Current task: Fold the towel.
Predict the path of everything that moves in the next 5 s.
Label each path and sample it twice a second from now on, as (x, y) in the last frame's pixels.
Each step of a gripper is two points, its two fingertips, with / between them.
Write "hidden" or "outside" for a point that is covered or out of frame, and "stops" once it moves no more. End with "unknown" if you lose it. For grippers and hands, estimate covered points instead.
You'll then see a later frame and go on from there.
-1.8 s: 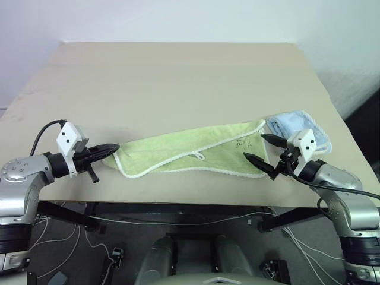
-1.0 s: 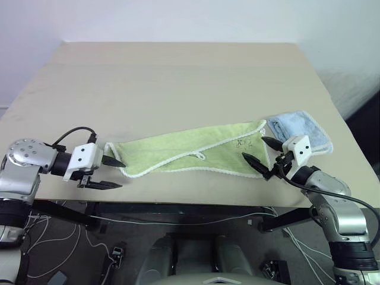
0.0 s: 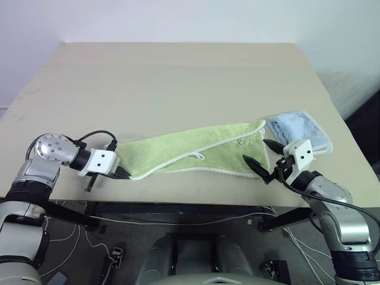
green towel with white trim: (195, 151) (191, 150) (189, 149) (188, 149) (185, 147) (178, 96) (176, 111) (180, 137) stops
left gripper: (131, 175)/(130, 178) (128, 143)/(129, 146) (124, 129)/(126, 132) (119, 129)/(121, 133) (116, 120)/(117, 123) (88, 51)/(89, 53) (83, 102)/(85, 104) (85, 142)/(87, 144) (95, 131)/(97, 134) (106, 119)/(109, 122) (105, 117)/(118, 130)
right gripper: (262, 140)/(242, 155) (259, 132)/(241, 151) (258, 120)/(245, 142) (256, 112)/(252, 129) (256, 114)/(257, 120) (270, 63)/(270, 67) (266, 112)/(266, 115) (267, 158)/(266, 161) (259, 139)/(259, 143) (251, 119)/(250, 123) (255, 107)/(249, 125)

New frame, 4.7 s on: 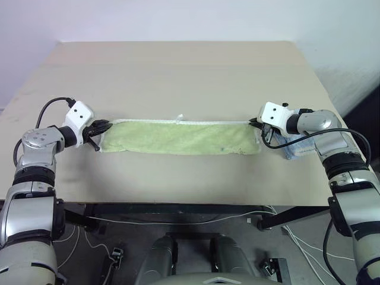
green towel with white trim: (180, 137) (180, 137) (180, 137) (180, 137) (176, 138) (180, 137) (191, 138) (182, 138) stops
left gripper: (110, 121)/(113, 124) (103, 114)/(119, 133) (109, 116)/(125, 138) (150, 135)/(157, 161) (159, 144)/(164, 171) (160, 145)/(165, 172) (162, 146)/(168, 173) (163, 145)/(170, 171) (161, 144)/(170, 169) (139, 141)/(156, 150) (136, 141)/(144, 149)
right gripper: (249, 120)/(249, 123) (260, 108)/(250, 128) (268, 131)/(254, 138) (240, 148)/(246, 156) (238, 131)/(245, 150) (252, 140)/(254, 144) (254, 119)/(255, 123) (204, 141)/(203, 144) (205, 135)/(192, 145) (208, 126)/(208, 128) (211, 117)/(210, 119)

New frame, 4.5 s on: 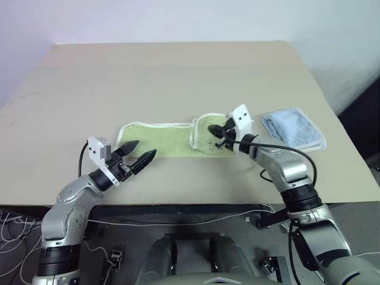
green towel with white trim: (181, 139) (181, 139) (181, 139) (181, 139) (181, 139) (148, 131) (174, 133) (182, 137) stops
left gripper: (139, 141)/(156, 150) (136, 141)/(144, 149) (132, 141)/(132, 149) (131, 137)/(130, 149) (128, 143)/(129, 147) (87, 109)/(88, 112) (177, 119)/(179, 122) (203, 138)/(211, 146) (194, 135)/(202, 147) (178, 131)/(179, 134) (168, 133)/(168, 136)
right gripper: (208, 126)/(208, 128) (211, 117)/(210, 119) (214, 107)/(213, 110) (216, 112)/(215, 114) (218, 121)/(218, 123) (236, 130)/(236, 132) (240, 132)/(239, 134) (242, 132)/(241, 134) (228, 133)/(228, 135) (194, 138)/(194, 141) (199, 138)/(198, 140)

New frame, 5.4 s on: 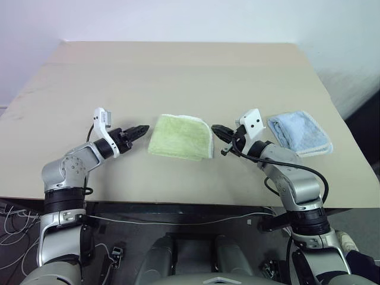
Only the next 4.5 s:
green towel with white trim: (181, 137) (183, 138) (190, 138) (189, 138) (182, 129) (131, 132) (68, 138) (29, 142) stops
left gripper: (149, 125)/(147, 128) (169, 141)/(163, 145) (183, 143)/(175, 148) (177, 146)/(175, 149) (167, 132)/(166, 135) (123, 133)/(123, 137) (71, 138)/(71, 142) (39, 140)/(40, 148) (16, 153)/(19, 163) (112, 116)/(135, 126)
right gripper: (212, 125)/(211, 128) (213, 122)/(212, 125) (214, 123)/(213, 125) (213, 122)/(213, 125) (214, 120)/(213, 123) (213, 119)/(211, 122) (211, 118)/(210, 121) (210, 118)/(209, 120) (210, 122)/(208, 125) (216, 121)/(215, 123)

